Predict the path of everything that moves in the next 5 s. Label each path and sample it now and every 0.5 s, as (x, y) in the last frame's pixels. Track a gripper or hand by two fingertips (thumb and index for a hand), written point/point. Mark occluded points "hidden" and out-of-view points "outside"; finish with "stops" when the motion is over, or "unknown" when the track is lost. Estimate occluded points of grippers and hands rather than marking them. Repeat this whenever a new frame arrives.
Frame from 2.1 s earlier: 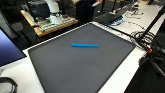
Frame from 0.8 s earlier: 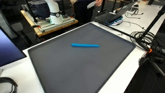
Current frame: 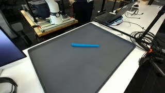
white plastic scraper: (89, 0) hidden hidden hidden hidden hidden (80, 4) (81, 9) (82, 18) (81, 24) (80, 25)
human hand on the right: outside outside outside outside (98, 7)/(97, 9) (100, 8)/(100, 10) (101, 7)/(101, 9) (97, 7)/(96, 8) (95, 6)/(95, 8) (97, 6)/(97, 8) (98, 6)/(98, 8)
gripper: outside outside outside outside outside (79, 2)/(80, 2) (78, 7)/(78, 7) (80, 10)/(81, 10) (81, 20)/(81, 20) (80, 26)/(80, 26) (80, 26)/(80, 26)

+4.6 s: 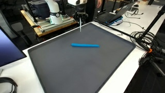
white plastic scraper: (80, 25) (80, 26) (80, 29) (78, 34) (77, 38) (77, 40) (77, 42) (77, 43) (77, 44) (76, 45) (73, 47)
gripper: (80, 26)/(80, 26) (80, 26)/(80, 26) (80, 30)/(80, 30) (77, 35)/(78, 35) (77, 38)/(77, 38) (77, 41)/(77, 41) (77, 43)/(77, 43) (77, 43)/(77, 43) (77, 44)/(77, 44) (77, 45)/(77, 45) (75, 48)/(75, 48)

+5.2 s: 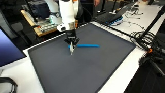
white plastic scraper: (72, 48) (71, 47) (76, 39) (81, 37) (82, 38) (83, 40) (83, 42) (83, 44) (83, 44) (83, 45) (81, 47)
gripper: (73, 48)/(73, 48) (72, 47)/(73, 47) (77, 40)/(77, 40) (82, 38)/(82, 38) (83, 39)/(83, 39) (82, 41)/(83, 41) (83, 43)/(83, 43) (83, 44)/(83, 44) (83, 45)/(83, 45) (83, 45)/(83, 45) (81, 47)/(82, 47)

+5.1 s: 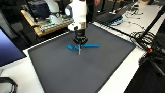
white plastic scraper: (80, 48) (82, 44) (83, 40) (89, 35) (92, 35) (91, 40) (90, 43) (90, 44) (90, 45) (90, 46) (87, 48)
blue dough segment: (92, 46) (92, 46) (92, 46) (92, 46) (92, 46) (92, 46) (92, 46) (92, 46) (92, 46) (93, 47) (90, 48)
human hand on the right: (96, 4)/(95, 6) outside outside outside (101, 2)/(101, 4) (101, 3)/(101, 4) (100, 3)/(100, 4) stops
gripper: (80, 48)/(81, 48) (78, 49)/(78, 49) (82, 43)/(83, 43) (89, 36)/(89, 36) (90, 37)/(91, 37) (90, 41)/(90, 41) (89, 43)/(89, 43) (89, 44)/(89, 44) (89, 45)/(89, 45) (89, 47)/(90, 47) (87, 49)/(87, 49)

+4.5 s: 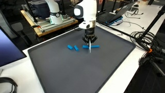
white plastic scraper: (90, 46) (87, 48) (85, 50) (86, 49) (88, 46) (92, 42) (93, 42) (92, 44) (93, 46) (94, 47) (94, 48)
blue dough segment: (86, 47) (83, 48) (82, 49) stops
blue dough segment: (93, 47) (90, 48) (88, 50) stops
blue dough segment: (98, 46) (95, 47) (93, 48) (93, 48) (94, 48) (94, 48) (94, 48) (94, 48) (94, 48) hidden hidden
gripper: (89, 47)/(90, 47) (87, 49)/(87, 49) (84, 51)/(84, 51) (85, 50)/(86, 50) (87, 47)/(87, 47) (91, 43)/(91, 43) (91, 43)/(91, 43) (90, 45)/(91, 45) (91, 46)/(92, 46) (92, 48)/(92, 48) (92, 48)/(92, 48)

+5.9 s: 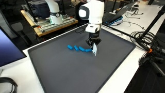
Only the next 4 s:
white plastic scraper: (95, 49) (96, 51) (99, 50) (100, 48) (97, 47) (93, 47) (89, 48) stops
blue dough segment: (88, 50) (89, 51) (90, 50) (90, 50) (90, 50) (90, 50) (90, 50) (91, 50) (92, 50)
gripper: (92, 50)/(93, 49) (94, 51)/(94, 51) (97, 50)/(97, 50) (98, 49)/(99, 49) (93, 47)/(93, 47) (88, 48)/(88, 48) stops

